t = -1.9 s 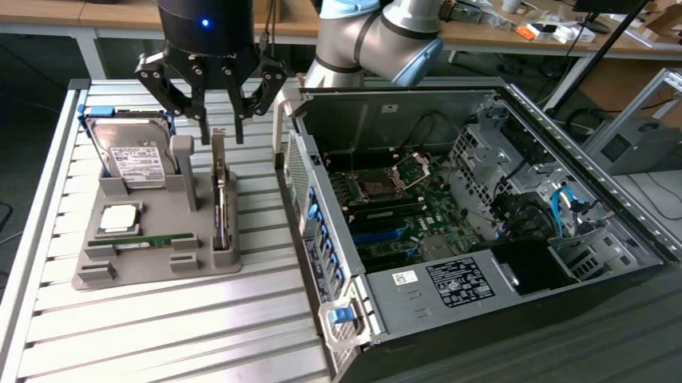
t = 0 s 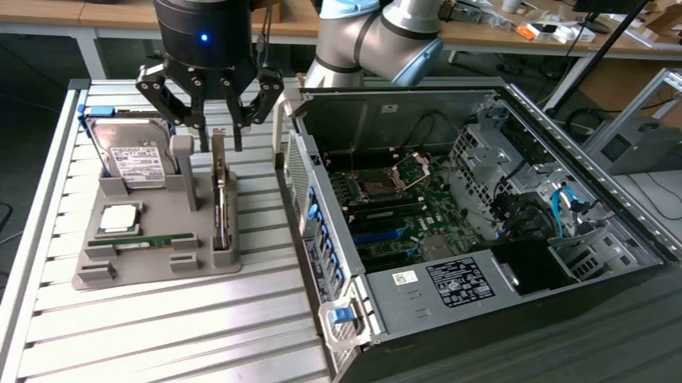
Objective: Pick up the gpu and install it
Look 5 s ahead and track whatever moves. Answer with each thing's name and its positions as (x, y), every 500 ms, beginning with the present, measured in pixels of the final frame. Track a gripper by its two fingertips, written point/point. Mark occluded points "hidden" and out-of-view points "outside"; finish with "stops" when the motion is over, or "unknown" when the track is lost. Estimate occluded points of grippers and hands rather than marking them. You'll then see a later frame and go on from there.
gripper: (236, 144)/(207, 145) (236, 146)/(207, 147) (236, 148)/(207, 149) (236, 149)/(207, 150) (236, 151)/(207, 151) (236, 152)/(208, 153) (236, 153)/(208, 154) (236, 154)/(208, 155) stops

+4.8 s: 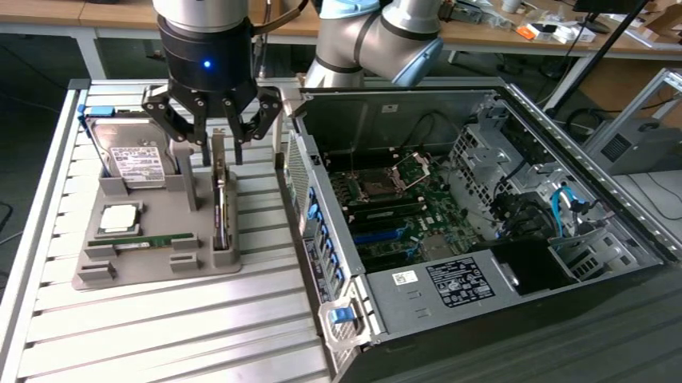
gripper: (236, 158)/(209, 159) (237, 159)/(209, 160) (237, 161)/(209, 162) (237, 162)/(209, 163) (237, 163)/(209, 164) (237, 164)/(209, 165) (237, 165)/(209, 166) (237, 167)/(210, 168) (237, 169)/(210, 170) stops

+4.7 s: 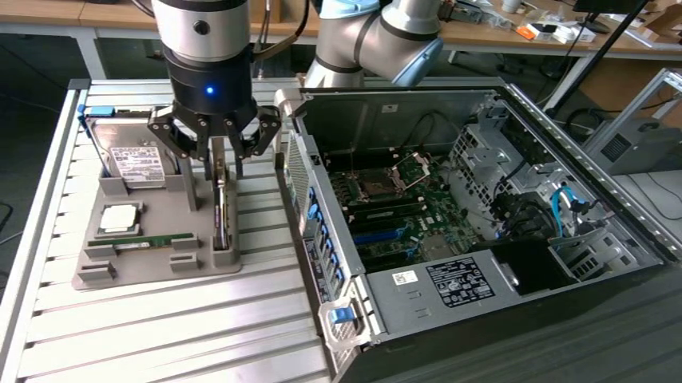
gripper: (237, 172)/(210, 173) (237, 173)/(210, 174) (237, 174)/(211, 176) (237, 176)/(211, 177) (238, 177)/(211, 179) (238, 179)/(211, 180) (238, 181)/(211, 182) (238, 182)/(212, 184) stops

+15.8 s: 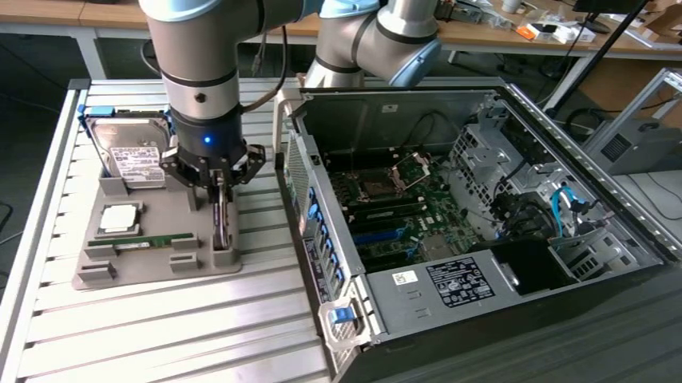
graphics card with metal bracket: (221, 195) (220, 193) (220, 192) (220, 191) (220, 190) (219, 188) (218, 187) (218, 185) stops
gripper: (227, 196)/(212, 197) (226, 194)/(212, 195) (226, 193)/(212, 194) (226, 192)/(212, 193) (226, 191)/(212, 191) (226, 189)/(212, 190) (226, 187)/(211, 188) (226, 185)/(211, 186) stops

